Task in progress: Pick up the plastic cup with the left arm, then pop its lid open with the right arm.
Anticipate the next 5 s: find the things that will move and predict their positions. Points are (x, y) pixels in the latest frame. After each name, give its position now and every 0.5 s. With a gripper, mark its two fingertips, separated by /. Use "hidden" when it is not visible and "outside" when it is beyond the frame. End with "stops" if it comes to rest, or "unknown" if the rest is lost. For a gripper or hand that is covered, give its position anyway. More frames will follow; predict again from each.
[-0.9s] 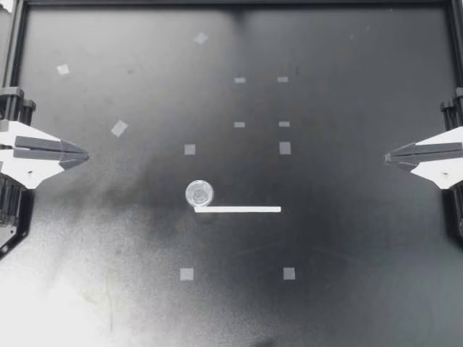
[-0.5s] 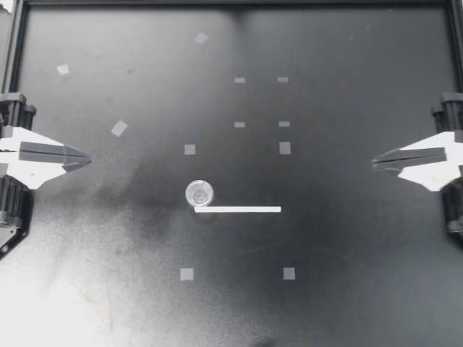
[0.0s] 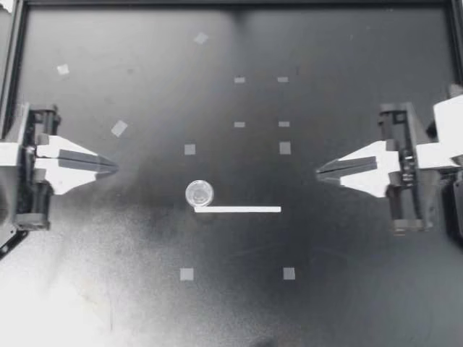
clear plastic cup: (199, 194) (199, 194) (199, 194) (199, 194) (199, 194) (199, 194) (198, 194) (197, 195) (196, 196) (195, 180) (194, 172)
clear round plastic lid: (199, 193) (199, 193) (199, 193) (199, 193) (199, 193) (199, 193) (200, 194) (202, 195) (203, 196) (200, 180) (197, 172)
robot's left gripper: (106, 163)/(106, 163) (131, 172)/(131, 172) (143, 163)/(143, 199) (169, 174)/(172, 214) (175, 174)/(178, 212) (181, 175)/(185, 212) (189, 176)/(193, 213) (189, 176)/(193, 213) (191, 184)/(193, 206) (191, 175)/(192, 195) (185, 157)/(186, 177)
robot's right gripper: (329, 168)/(329, 168) (279, 182)/(279, 182) (237, 191)/(237, 191) (218, 197)/(218, 197) (212, 189)/(212, 189) (210, 188)/(210, 188) (211, 189)/(211, 189) (213, 190)/(213, 190) (214, 190)/(214, 190) (237, 181)/(239, 175) (237, 174)/(229, 174)

